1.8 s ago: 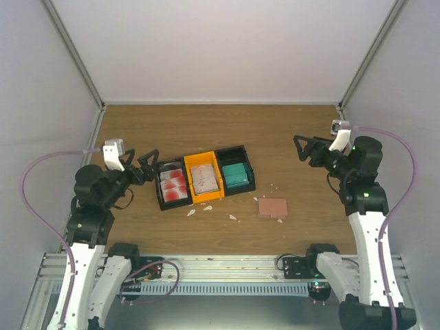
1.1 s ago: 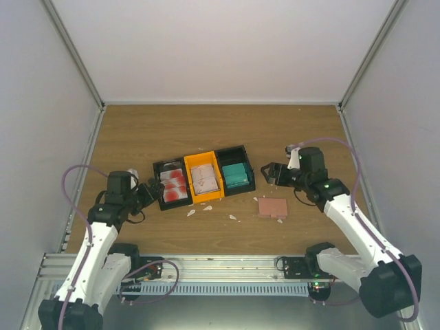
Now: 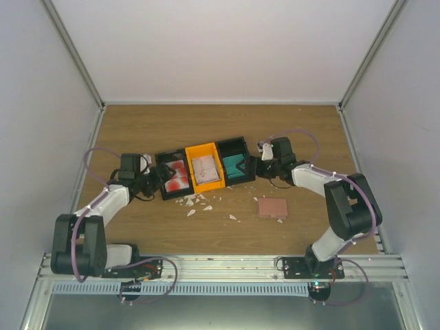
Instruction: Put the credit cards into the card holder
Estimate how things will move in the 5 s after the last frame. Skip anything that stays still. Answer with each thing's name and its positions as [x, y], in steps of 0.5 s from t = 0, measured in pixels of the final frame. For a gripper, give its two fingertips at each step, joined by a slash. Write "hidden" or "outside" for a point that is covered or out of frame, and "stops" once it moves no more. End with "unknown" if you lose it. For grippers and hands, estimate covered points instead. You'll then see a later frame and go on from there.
pink card holder: [273, 208] [273, 208] [271, 207] [262, 206] [255, 206] [249, 206] [239, 208] [239, 199] [241, 176] [242, 162] [229, 152]
robot's left gripper: [160, 185]/[176, 172] [158, 177]/[174, 165] [164, 175]/[181, 166] [203, 201]/[219, 199] [216, 208]/[231, 205] [224, 209]/[237, 206] [229, 211]/[238, 206] [232, 203]/[234, 203] [234, 173]/[235, 175] [231, 167]/[234, 173] [194, 158]/[208, 153]
robot's right gripper: [236, 166]/[251, 170] [253, 158]/[272, 163] [276, 197]/[291, 204] [258, 207]/[265, 211] [260, 192]/[274, 196] [259, 201]/[265, 203] [248, 204]/[251, 205] [247, 197]/[258, 198] [245, 175]/[254, 163] [246, 172]/[246, 171] [236, 158]/[238, 157]

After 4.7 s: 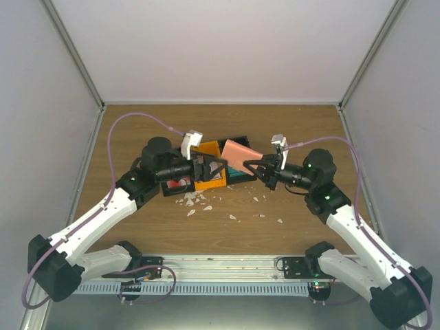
pink card holder: [241, 157] [221, 149] [208, 164] [206, 164] [204, 165] [204, 164] [204, 163] [205, 164] [206, 166] stops
robot's left gripper: [213, 157]/[226, 163] [198, 161]/[210, 152] [199, 163]/[205, 156] [198, 161]/[199, 160] [202, 163]/[203, 163] [203, 163]/[204, 163] [204, 162]/[205, 162] [205, 163]/[206, 163] stops
robot's right gripper: [245, 163]/[245, 161] [225, 158]/[227, 156] [204, 168]/[205, 166] [199, 185]/[212, 166] [208, 166]/[225, 156] [210, 168]/[223, 163] [209, 166]/[227, 159] [209, 168]/[227, 159] [209, 165]/[227, 157] [227, 160]/[243, 157] [217, 164]/[231, 159]

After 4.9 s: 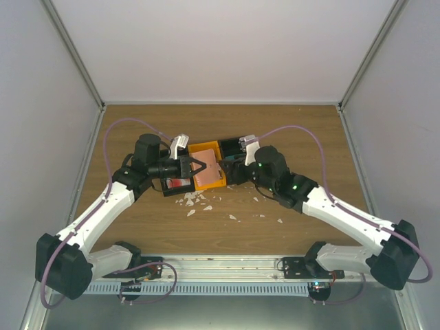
pink card holder: [206, 168] [206, 168] [212, 200] [225, 211] [216, 217] [220, 216] [224, 216] [227, 217] [229, 217] stops
robot's left gripper: [204, 166]/[205, 166] [204, 167]/[205, 167] [200, 200]/[204, 199] [192, 207]/[203, 203] [194, 205]/[202, 202] [205, 211]/[210, 209] [207, 216]/[211, 214] [210, 219]/[214, 217] [215, 213]/[219, 211] stops
robot's right gripper: [220, 162]/[234, 157] [218, 165]/[219, 165] [227, 192]/[227, 192] [227, 202]/[228, 202] [228, 203]/[229, 203] [245, 205]/[245, 205] [250, 211]/[250, 211] [247, 206]/[250, 206] [245, 198]/[256, 197] [229, 204]/[235, 203] [232, 218]/[243, 216]

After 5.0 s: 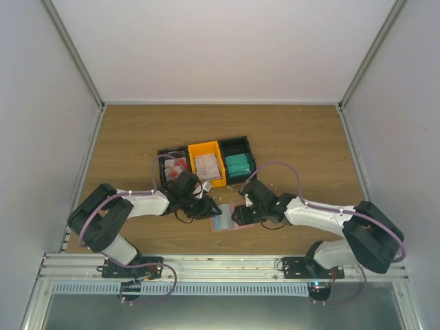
robot's left gripper: [215, 215]/[221, 213] [221, 216]/[226, 214] [226, 214]/[231, 213] [237, 213]/[243, 212] [240, 214]/[246, 213] [238, 211]/[243, 210] [222, 218]/[228, 217] [216, 204]/[222, 204] [211, 174]/[222, 176] [206, 176]/[218, 184] [209, 179]/[218, 186]
robot's right gripper: [232, 218]/[243, 216] [233, 218]/[243, 216] [238, 213]/[248, 212] [249, 203]/[257, 204] [248, 210]/[249, 210] [248, 217]/[249, 216] [243, 213]/[248, 212] [235, 204]/[241, 202] [235, 210]/[241, 209] stops

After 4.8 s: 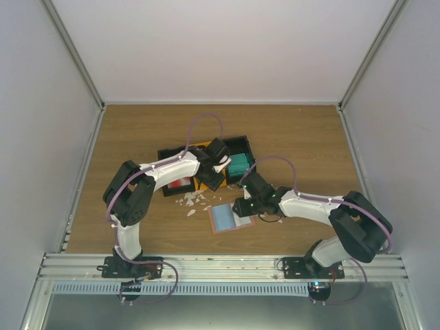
robot's left gripper: [208, 179]/[218, 186] [209, 179]/[217, 185] [210, 179]/[217, 184] [210, 179]/[215, 183] [207, 178]/[217, 185] [210, 180]/[218, 187] [211, 179]/[218, 184] [212, 179]/[217, 183] [212, 179]/[217, 183] [212, 178]/[215, 181] [211, 177]/[211, 178]

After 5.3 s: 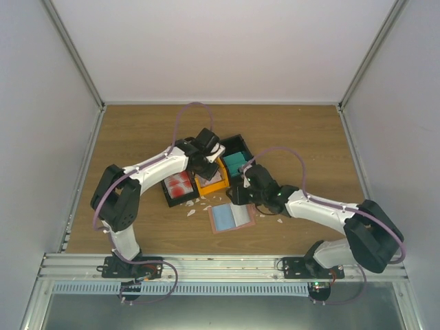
white patterned credit card: [208, 173] [201, 154] [206, 151] [209, 149] [210, 153] [210, 156] [203, 150] [202, 165] [206, 201] [207, 217] [208, 219]
white patterned credit card: [208, 173] [201, 154] [206, 151] [209, 149] [210, 153] [210, 156] [222, 154] [232, 169] [236, 200] [236, 213] [232, 215]
robot's left gripper: [209, 171]/[210, 172] [200, 153]/[200, 153] [206, 151]/[207, 151] [200, 149]/[203, 148] [200, 153]/[202, 153] [201, 155]/[201, 155] [197, 152]/[197, 152] [192, 152]/[193, 152] [202, 207]/[202, 206] [204, 219]/[204, 218] [204, 218]/[204, 218]
robot's right gripper: [227, 192]/[237, 191] [215, 168]/[226, 169] [209, 155]/[211, 155] [214, 152]/[214, 152] [215, 158]/[215, 158] [214, 159]/[214, 159] [226, 158]/[226, 158] [232, 162]/[232, 162] [238, 206]/[239, 206] [237, 214]/[238, 214] [233, 217]/[234, 217]

